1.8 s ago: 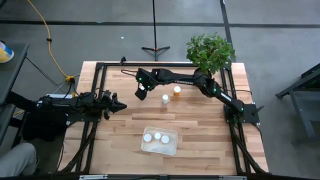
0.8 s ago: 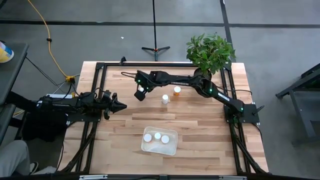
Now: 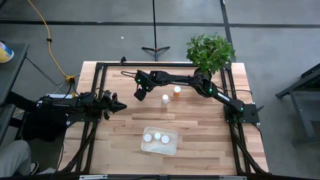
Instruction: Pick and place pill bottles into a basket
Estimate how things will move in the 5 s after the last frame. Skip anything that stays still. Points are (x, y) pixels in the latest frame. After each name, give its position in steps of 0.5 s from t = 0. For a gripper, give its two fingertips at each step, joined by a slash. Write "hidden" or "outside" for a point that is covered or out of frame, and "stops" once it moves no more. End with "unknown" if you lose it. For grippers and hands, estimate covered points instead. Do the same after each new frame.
robot's right gripper: (140, 93)/(143, 89) (140, 93)/(142, 90) (140, 92)/(143, 89) (143, 93)/(145, 90) (144, 97)/(146, 93) (146, 114)/(148, 110) (147, 128)/(150, 123) (150, 138)/(153, 134) (152, 145)/(155, 140) (151, 143)/(153, 139) (148, 141)/(151, 137)

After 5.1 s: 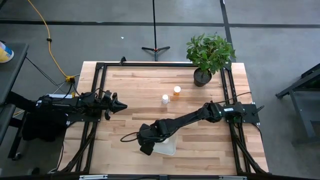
robot's right gripper: (148, 141)/(150, 137) (144, 142)/(147, 136) (143, 141)/(146, 136) (140, 128)/(143, 122) (139, 120)/(142, 112) (153, 108)/(157, 97) (165, 95)/(171, 85) (165, 91)/(173, 84) (168, 93)/(176, 85) (169, 88)/(177, 79) (168, 90)/(176, 81)

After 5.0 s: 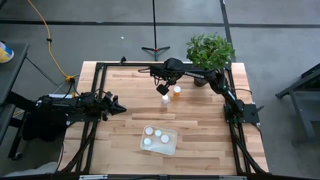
robot's right gripper: (168, 90)/(176, 81) (169, 90)/(176, 80) (187, 99)/(194, 89) (180, 97)/(187, 88) (175, 92)/(183, 85) (175, 95)/(182, 88) (173, 95)/(180, 88) (173, 96)/(180, 89) (173, 95)/(179, 90) (174, 94)/(178, 90) (171, 87)/(175, 83)

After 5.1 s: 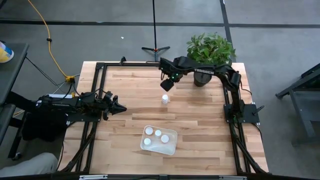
orange pill bottle with white cap: (165, 139) (165, 139) (165, 139) hidden (171, 136) stops
robot's right gripper: (169, 85)/(173, 81) (161, 92)/(166, 88) (160, 123)/(164, 118) (161, 146)/(164, 140) (156, 143)/(159, 137) (155, 142)/(159, 136) (155, 144)/(158, 138) (152, 147)/(156, 139) (153, 144)/(157, 136) (152, 127)/(156, 119) (151, 113)/(156, 105)

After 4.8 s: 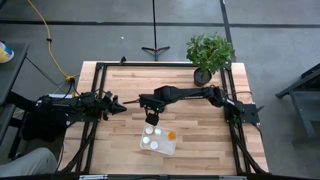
robot's right gripper: (152, 117)/(157, 109) (151, 105)/(155, 97) (158, 102)/(163, 93) (165, 102)/(170, 92) (162, 100)/(167, 91) (162, 100)/(167, 91) (162, 101)/(168, 92) (162, 101)/(169, 93) (162, 103)/(169, 95) (162, 105)/(169, 97) (162, 105)/(168, 98)

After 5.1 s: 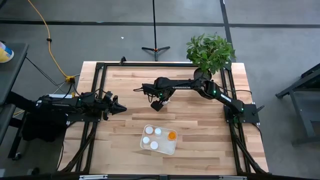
white pill bottle: (165, 100) (165, 101) (164, 101) (162, 102) hidden hidden hidden hidden hidden hidden (163, 141)
robot's right gripper: (162, 105)/(168, 98) (162, 102)/(165, 98) (162, 104)/(166, 100) (161, 105)/(164, 101) (163, 120)/(166, 115) (160, 136)/(164, 132) (160, 142)/(164, 138) (163, 143)/(167, 139) (162, 143)/(167, 138) (160, 144)/(167, 137) (157, 137)/(163, 130)

